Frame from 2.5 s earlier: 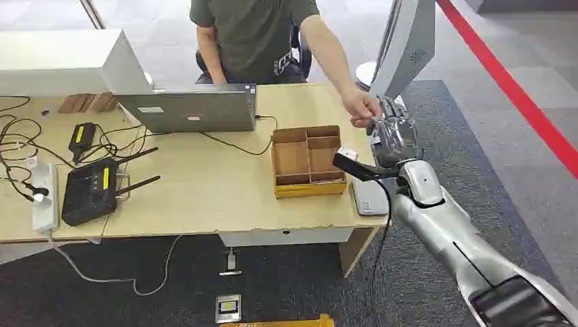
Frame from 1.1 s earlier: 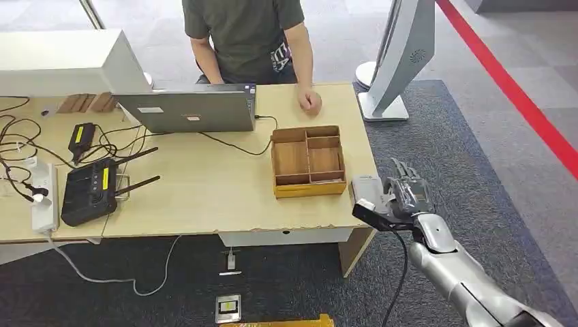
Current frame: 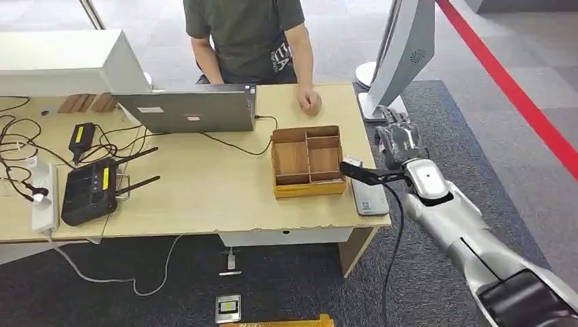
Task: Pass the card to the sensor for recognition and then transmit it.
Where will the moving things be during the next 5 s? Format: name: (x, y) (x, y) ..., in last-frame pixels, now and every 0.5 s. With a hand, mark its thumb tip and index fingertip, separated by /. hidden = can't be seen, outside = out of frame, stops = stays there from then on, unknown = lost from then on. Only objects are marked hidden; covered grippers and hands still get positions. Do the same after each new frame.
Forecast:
right robot hand: (377, 132)/(381, 107) (321, 97)/(319, 64) (303, 108)/(300, 80) (309, 110)/(309, 84) (312, 130)/(307, 93) (306, 134)/(311, 88) (330, 156)/(341, 106) (339, 183)/(352, 128) (328, 198)/(338, 143) (322, 200)/(326, 150) (323, 200)/(325, 152)
seated person's hand: (302, 105)/(308, 112) (301, 101)/(308, 108) (289, 99)/(302, 103) (300, 114)/(311, 112) (299, 98)/(307, 100) (294, 89)/(301, 94) (288, 96)/(295, 101) (288, 100)/(294, 109) stops

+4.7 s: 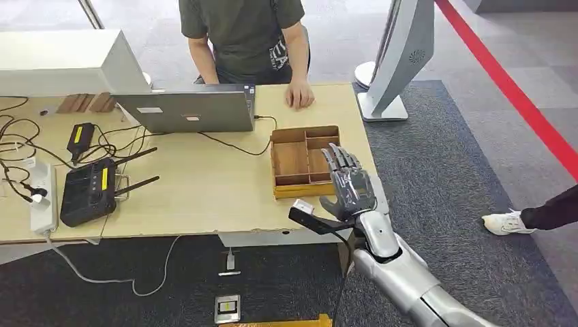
brown card with string: hidden hidden hidden hidden hidden (326, 188) (327, 190) (324, 186) (323, 175) (324, 158) (303, 129)
right robot hand: (321, 198)/(322, 149) (325, 201)/(326, 154) (329, 205)/(330, 159) (327, 208)/(328, 162) (327, 206)/(328, 165) (330, 186)/(336, 161) (329, 184)/(335, 160) (327, 178)/(332, 153) (327, 163)/(331, 137) (326, 146)/(331, 121) (303, 115)/(307, 88)
seated person's hand: (289, 104)/(296, 108) (289, 103)/(296, 108) (290, 103)/(296, 108) (290, 103)/(296, 108) (290, 103)/(296, 108) (290, 103)/(296, 108) (290, 103)/(296, 108) (290, 103)/(296, 108) (291, 100)/(297, 107) (292, 94)/(298, 102) (288, 88)/(296, 96)

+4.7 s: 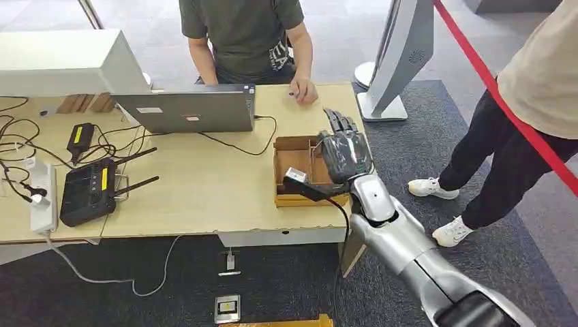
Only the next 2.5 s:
brown card with string: (319, 148) (292, 117) (282, 117) hidden (287, 86) (290, 97)
right robot hand: (321, 136)/(325, 109) (292, 101)/(294, 73) (282, 106)/(281, 75) (281, 128)/(278, 91) (289, 136)/(297, 90) (356, 123)/(377, 80)
seated person's hand: (293, 93)/(299, 100) (285, 85)/(294, 94) (283, 93)/(294, 101) (285, 85)/(295, 94) (287, 76)/(292, 83) (284, 89)/(289, 96)

